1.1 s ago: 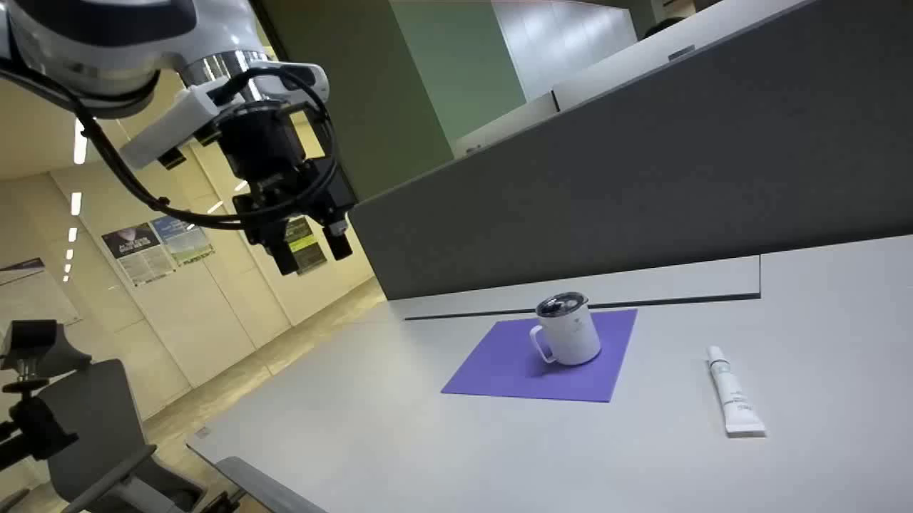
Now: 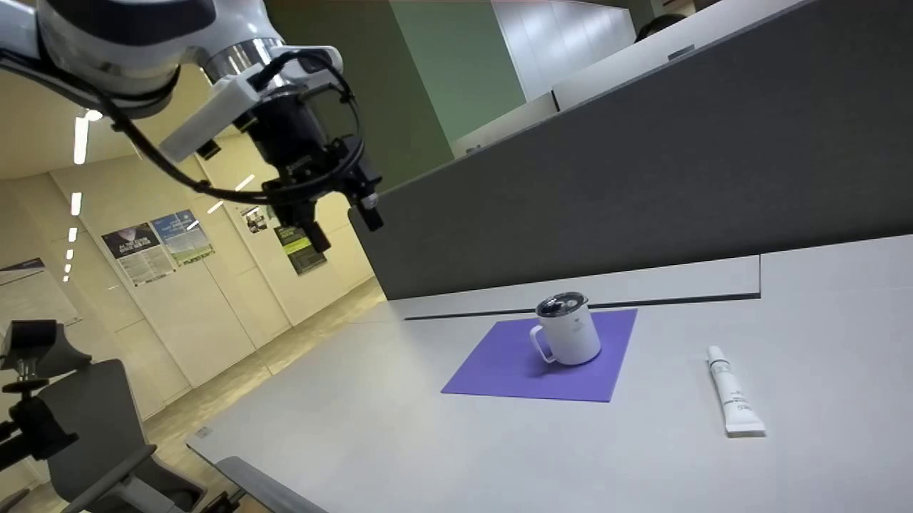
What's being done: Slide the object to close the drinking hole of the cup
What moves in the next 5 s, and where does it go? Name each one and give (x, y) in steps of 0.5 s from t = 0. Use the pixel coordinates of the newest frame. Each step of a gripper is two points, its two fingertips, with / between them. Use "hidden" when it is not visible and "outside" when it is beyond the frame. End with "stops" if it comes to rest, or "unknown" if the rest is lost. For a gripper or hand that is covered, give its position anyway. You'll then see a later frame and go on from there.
gripper: (376, 228)/(326, 249) (469, 198)/(436, 216) (516, 222)/(508, 226) (524, 223)/(523, 223) (525, 233)/(525, 233) (544, 278)/(544, 278) (548, 308)/(547, 308) (548, 308)/(547, 308) (553, 307)/(552, 307) (558, 278)/(557, 278) (537, 211)/(519, 214)

